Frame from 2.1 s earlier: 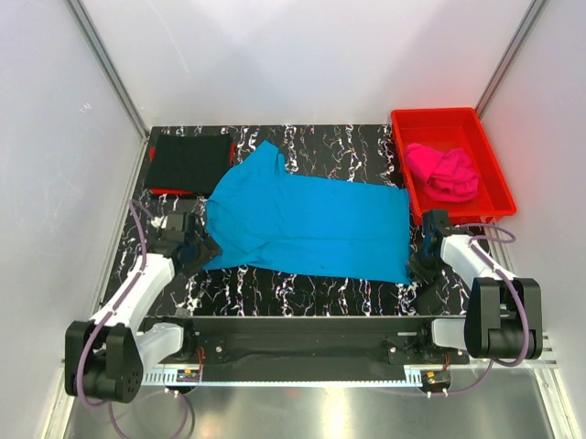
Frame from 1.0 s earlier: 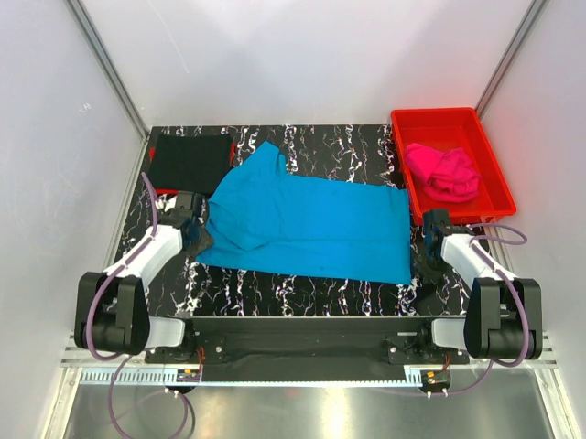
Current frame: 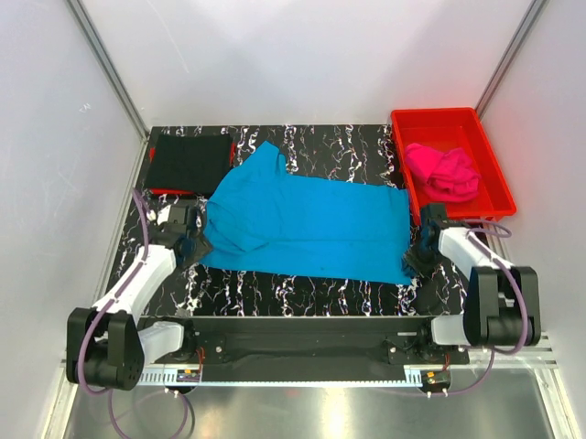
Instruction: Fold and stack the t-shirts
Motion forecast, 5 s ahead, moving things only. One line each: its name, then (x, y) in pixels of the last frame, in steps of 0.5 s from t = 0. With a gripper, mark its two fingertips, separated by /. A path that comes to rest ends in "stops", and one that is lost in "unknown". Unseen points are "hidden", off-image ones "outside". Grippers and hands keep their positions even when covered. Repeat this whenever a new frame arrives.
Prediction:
robot's left gripper: (191, 262)/(206, 251) (201, 264)/(214, 255) (200, 265)/(209, 259) (195, 268)/(210, 258) (210, 223)/(226, 213) (221, 235)/(235, 227) (225, 233)/(234, 226) (228, 227)/(233, 224) (222, 231)/(233, 223) (227, 224)/(232, 220) (230, 221)/(230, 221)
robot's right gripper: (405, 270)/(407, 273) (409, 270)/(411, 273) (416, 270)/(418, 273) (422, 272)/(425, 276) (388, 235)/(399, 243) (281, 245)/(289, 238) (266, 256)/(272, 246) (263, 260)/(268, 250) (267, 256)/(269, 251) (268, 249)/(269, 247) (267, 251)/(269, 246)

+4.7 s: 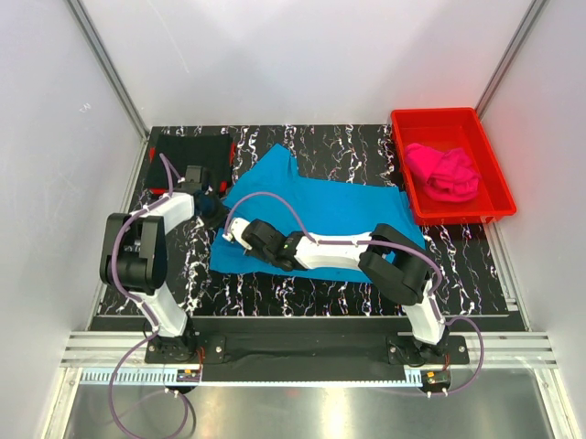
robot's left gripper: (230, 223)/(230, 223) (231, 213)/(231, 213) (234, 206)/(234, 206) (239, 201)/(239, 201) (241, 202)/(241, 202) (246, 201)/(246, 201) stops
robot's right gripper: (267, 250)/(269, 247) (267, 248)/(268, 245) (268, 243)/(268, 243) (279, 226)/(279, 226) (269, 235)/(271, 232) (258, 240)/(262, 235) (260, 248)/(264, 242) (266, 239)/(266, 239) (270, 235)/(270, 235) (276, 221)/(276, 221) (284, 220)/(284, 220)

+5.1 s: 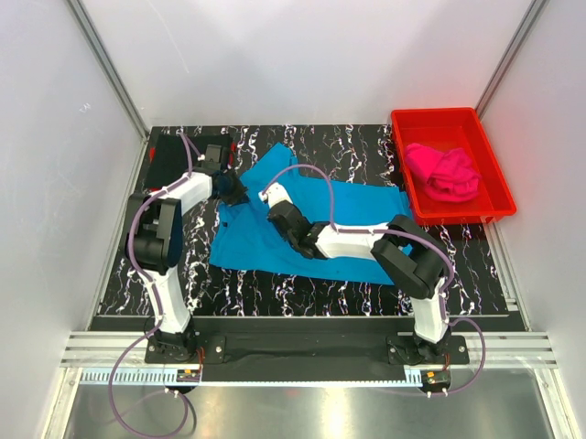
robot's left gripper: (248, 200)/(248, 200) (248, 203)/(248, 203) (219, 196)/(233, 189) (205, 263)/(223, 255) (205, 264)/(219, 256) (200, 261)/(210, 255) (205, 260)/(213, 255) (207, 263)/(213, 259) (210, 259)/(210, 259) (206, 265)/(206, 265) (198, 281)/(207, 272)
robot's right gripper: (287, 221)/(287, 221) (293, 219)/(293, 219) (297, 226)/(305, 223) (317, 247)/(325, 246) (332, 251)/(339, 251) (334, 258)/(340, 258) (332, 256)/(338, 256) (334, 256)/(340, 257) (341, 260)/(346, 260) (345, 265)/(350, 266) (351, 276)/(360, 279)

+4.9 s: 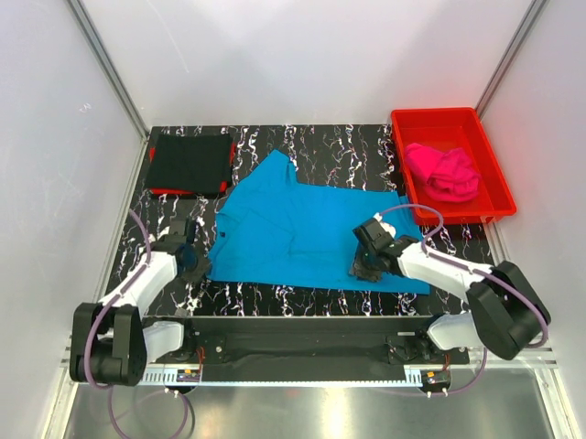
robot's left gripper: (201, 277)/(207, 272) (190, 189)/(206, 177) (225, 153)/(239, 146) (242, 166)/(254, 162) (248, 167)/(262, 164) (255, 166)/(255, 166) (246, 163)/(246, 163) (246, 155)/(253, 152) (240, 158)/(249, 153) (243, 186)/(254, 180) (222, 201)/(235, 193)
robot's right gripper: (350, 274)/(357, 277) (316, 196)/(329, 196) (310, 160)/(321, 159) (297, 170)/(306, 170) (289, 169)/(298, 170) (295, 169)/(295, 169) (299, 167)/(299, 167) (292, 157)/(292, 157) (283, 176)/(283, 176) (295, 220)/(299, 217) (293, 181)/(304, 181)

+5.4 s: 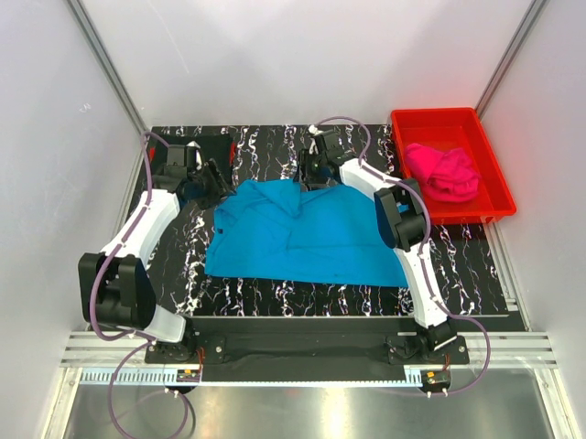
robot's left gripper: (222, 200)/(234, 192) (221, 199)/(234, 191) (200, 211)/(212, 200) (204, 233)/(216, 221) (239, 235)/(250, 226) (241, 236)/(249, 230) (246, 240)/(253, 234) (250, 237)/(250, 237) (242, 221)/(242, 221) (228, 220)/(228, 220) (223, 231)/(223, 231)
robot's right gripper: (295, 182)/(305, 182) (293, 185)/(293, 185) (259, 193)/(259, 193) (248, 227)/(256, 224) (311, 201)/(320, 200) (316, 205)/(326, 204) (318, 206)/(328, 206) (327, 206)/(336, 206) (370, 199)/(379, 201) (392, 189)/(400, 192) (394, 187)/(402, 190)

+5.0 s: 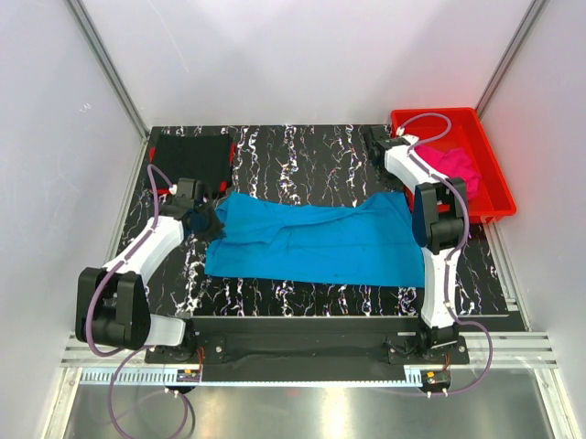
blue t-shirt: (316, 242) (316, 242) (316, 242) (315, 243) (305, 243) (293, 242) (293, 243) (292, 246) stops
robot's left gripper: (223, 234)/(223, 234) (225, 233)/(225, 233) (224, 235)/(224, 235) (225, 251)/(225, 251) (205, 253)/(205, 253) (193, 231)/(193, 231) (177, 232)/(177, 232) (189, 248)/(189, 248) (189, 251)/(189, 251) (187, 254)/(188, 254) (178, 249)/(189, 241)
robot's right gripper: (394, 188)/(402, 191) (393, 187)/(401, 190) (398, 194)/(399, 195) (397, 198)/(397, 198) (366, 197)/(366, 197) (377, 193)/(377, 193) (389, 198)/(389, 198) (396, 208)/(396, 208) (392, 230)/(392, 230) (390, 232)/(392, 232) (387, 227)/(389, 228)

